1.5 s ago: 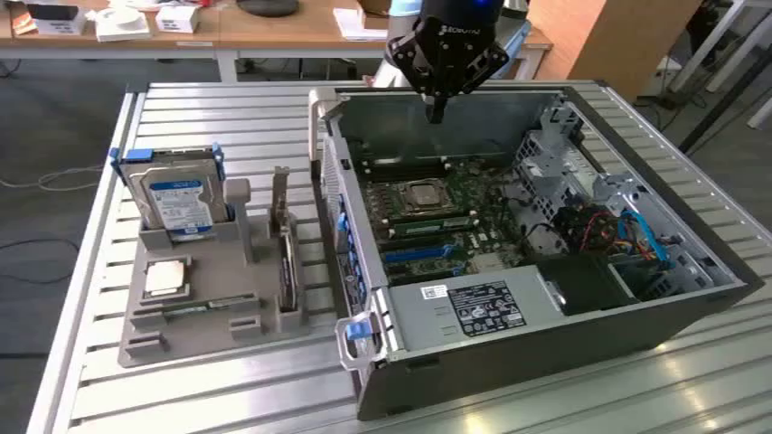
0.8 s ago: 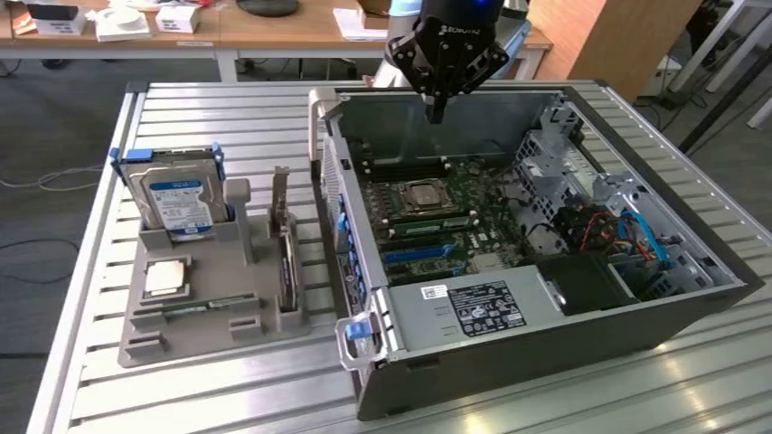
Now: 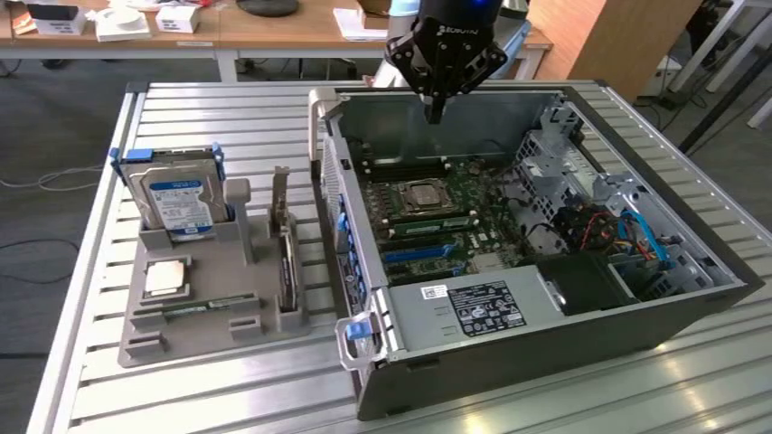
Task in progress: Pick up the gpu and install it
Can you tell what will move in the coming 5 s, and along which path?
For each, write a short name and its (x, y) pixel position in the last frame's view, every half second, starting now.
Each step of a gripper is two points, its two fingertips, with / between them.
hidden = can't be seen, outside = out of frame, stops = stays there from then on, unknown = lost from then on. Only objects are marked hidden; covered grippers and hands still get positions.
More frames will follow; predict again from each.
gripper: (430, 119)/(430, 119) (421, 120)/(420, 120) (409, 121)/(408, 121) (396, 122)/(396, 122) (385, 123)/(384, 123) (369, 125)/(369, 125) (353, 126)/(352, 126) (338, 128)/(337, 128) (323, 130)/(322, 130) (309, 131)/(308, 131) (296, 133)/(295, 133)

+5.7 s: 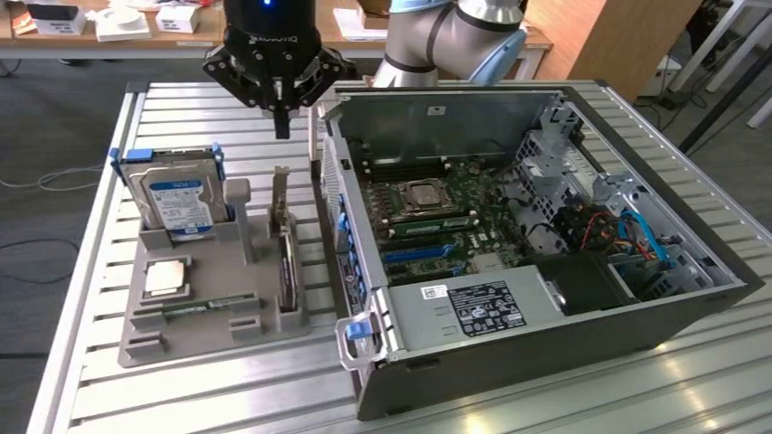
gripper: (283, 134)/(283, 134) (281, 135)/(280, 135) (279, 142)/(279, 142) (279, 149)/(279, 149) (279, 157)/(279, 157) (279, 163)/(279, 163) (279, 168)/(278, 168) (279, 168)/(278, 168) (279, 168)/(278, 168) (279, 168)/(278, 168) (286, 168)/(272, 169)

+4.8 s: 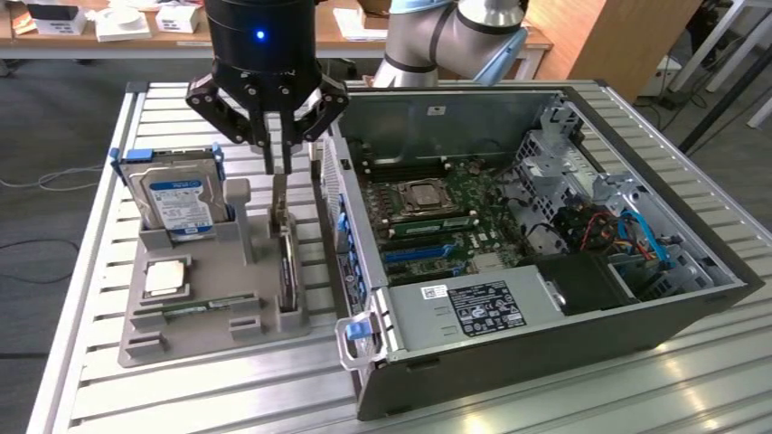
gripper: (282, 169)/(275, 169) (290, 168)/(268, 169) (292, 168)/(265, 169) (292, 172)/(266, 173) (293, 179)/(267, 180) (293, 185)/(267, 186) (293, 191)/(268, 192) (293, 197)/(268, 198) (294, 203)/(269, 204) (294, 208)/(270, 209) (294, 214)/(270, 215)

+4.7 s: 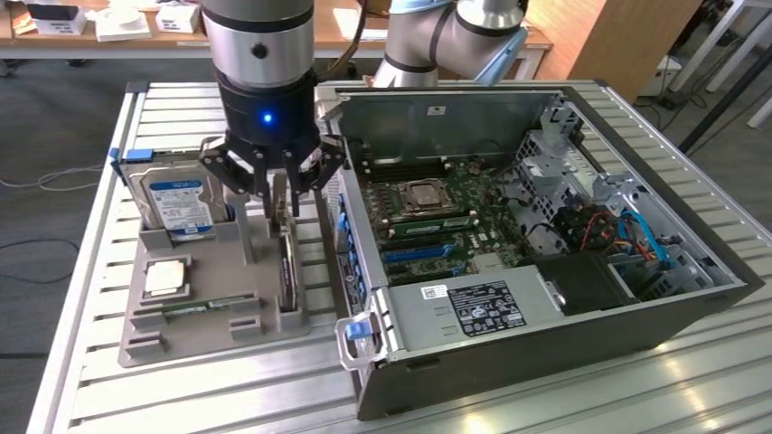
gripper: (294, 210)/(270, 212) (295, 216)/(271, 217) (295, 221)/(271, 222) (295, 226)/(272, 227) (295, 231)/(273, 232) (295, 233)/(273, 234) (296, 235)/(273, 236) (296, 236)/(273, 237) (297, 241)/(274, 242) (297, 244)/(275, 246) (298, 248)/(276, 249)

